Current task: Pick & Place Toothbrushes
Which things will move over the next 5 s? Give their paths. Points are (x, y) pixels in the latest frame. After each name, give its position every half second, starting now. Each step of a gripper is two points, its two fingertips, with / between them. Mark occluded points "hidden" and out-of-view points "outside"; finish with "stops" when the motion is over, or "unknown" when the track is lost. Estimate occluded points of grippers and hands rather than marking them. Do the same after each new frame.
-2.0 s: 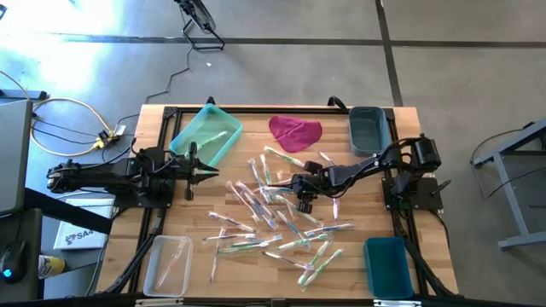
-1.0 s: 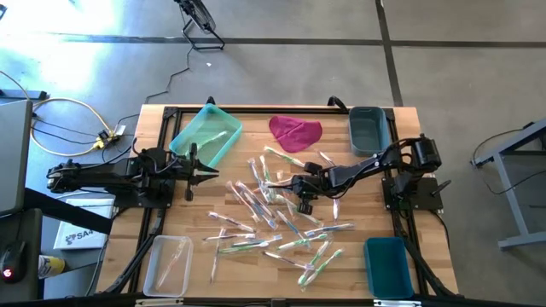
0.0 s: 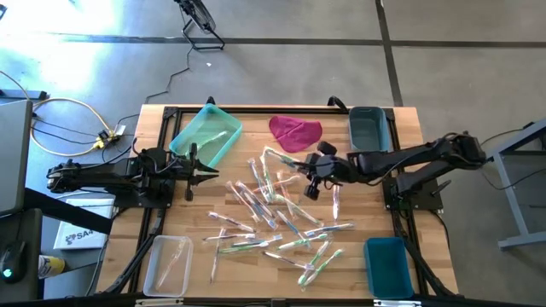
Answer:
wrapped blue toothbrush: (288, 162) (291, 153) (308, 138) (340, 125) (361, 124) (365, 128) (366, 132) stops
robot's right gripper: (299, 169)/(299, 169) (301, 162)/(301, 162) (316, 146)/(316, 146) (348, 134)/(348, 134) (365, 129)/(365, 129) (372, 140)/(372, 140) (374, 142)/(376, 142) (362, 138)/(369, 137) (329, 139)/(332, 137) (310, 146)/(312, 143) (311, 161)/(313, 159)

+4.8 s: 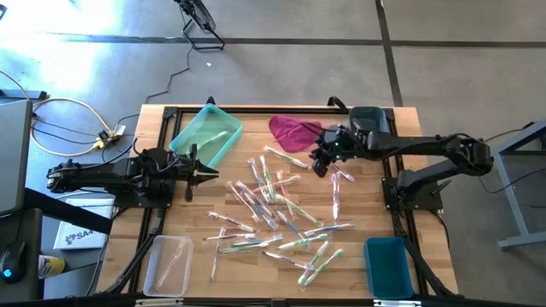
wrapped purple toothbrush: (336, 196) (336, 196) (336, 196) (336, 196) (336, 196) (337, 196) (338, 197) (338, 197) (337, 196) (328, 187) (314, 173)
robot's right gripper: (310, 157)/(312, 154) (312, 168)/(314, 166) (316, 173)/(318, 172) (323, 173)/(327, 172) (328, 179)/(338, 179) (330, 179)/(339, 179) (331, 179)/(341, 178) (333, 179)/(336, 179) (331, 178)/(332, 178) (318, 167)/(319, 167) (302, 158)/(303, 158)

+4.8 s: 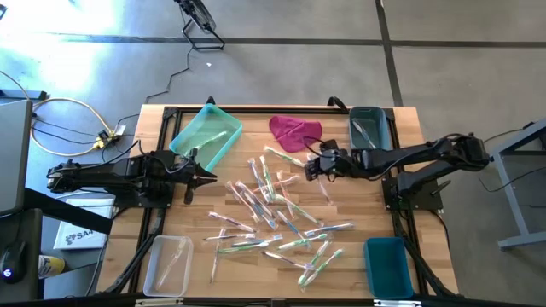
wrapped purple toothbrush: (320, 179) (308, 167) (306, 173) (317, 188) (337, 210) (352, 229) (364, 240) (375, 248) (381, 254) (381, 263) (381, 265)
robot's right gripper: (309, 162)/(309, 162) (300, 150)/(300, 150) (295, 157)/(295, 157) (309, 170)/(309, 170) (324, 191)/(324, 191) (343, 209)/(344, 209) (347, 213)/(347, 213) (366, 214)/(366, 214) (369, 218)/(370, 218) (369, 223)/(369, 223) (368, 228)/(372, 226)

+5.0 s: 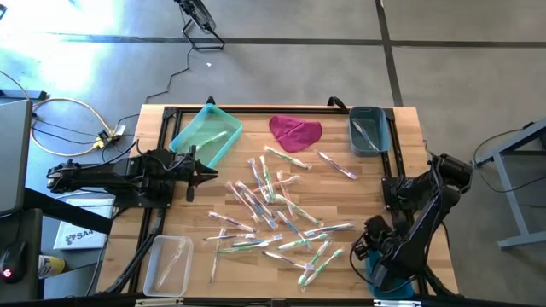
robot's right gripper: (368, 228)/(372, 226) (369, 227)/(375, 224) (363, 217)/(368, 214) (336, 193)/(341, 191) (320, 171)/(325, 168) (309, 165)/(314, 162) (307, 159)/(312, 157) (305, 154)/(310, 151) (301, 152)/(305, 148) (297, 164)/(299, 160) (300, 163)/(302, 159)

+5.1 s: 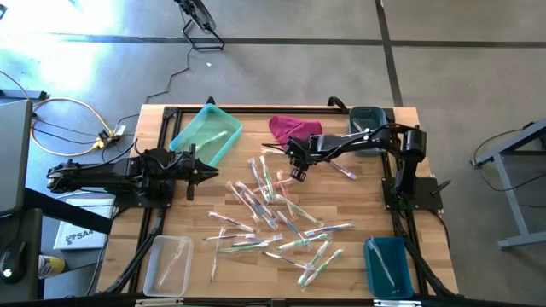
wrapped green toothbrush: (287, 154) (287, 154) (287, 153) (287, 153) (287, 153) (287, 153) (286, 156) (288, 160) (290, 164) stops
robot's right gripper: (298, 162)/(300, 157) (295, 157)/(297, 152) (295, 157)/(296, 153) (296, 168)/(297, 164) (298, 159)/(300, 156) (295, 149)/(295, 149) (295, 158)/(295, 158) (298, 161)/(299, 161) (301, 167)/(301, 166) (296, 164)/(296, 164) (291, 171)/(292, 168)

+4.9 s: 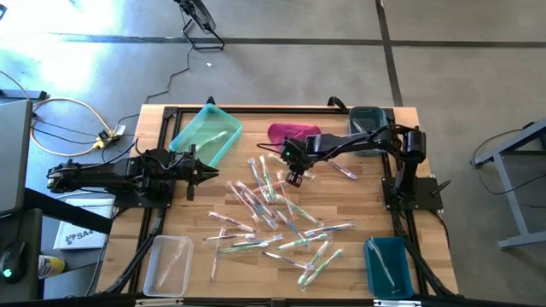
wrapped green toothbrush: (291, 166) (291, 166) (291, 166) (291, 165) (292, 165) (293, 160) (298, 154) (308, 156) (296, 156) (292, 157) (292, 162)
robot's left gripper: (219, 171)/(219, 174) (219, 172)/(219, 174) (219, 171)/(219, 174) (219, 171)/(219, 174) (219, 171)/(219, 174) (219, 171)/(219, 174) (219, 164)/(219, 167) (220, 160)/(221, 163) (231, 162)/(232, 164) (242, 158)/(242, 161) (246, 158)/(245, 161)
robot's right gripper: (292, 169)/(293, 168) (290, 172)/(293, 165) (293, 171)/(296, 165) (294, 171)/(297, 165) (295, 168)/(295, 168) (295, 169)/(295, 169) (304, 157)/(304, 157) (313, 164)/(314, 163) (294, 158)/(295, 157) (293, 162)/(294, 162) (293, 166)/(293, 165)

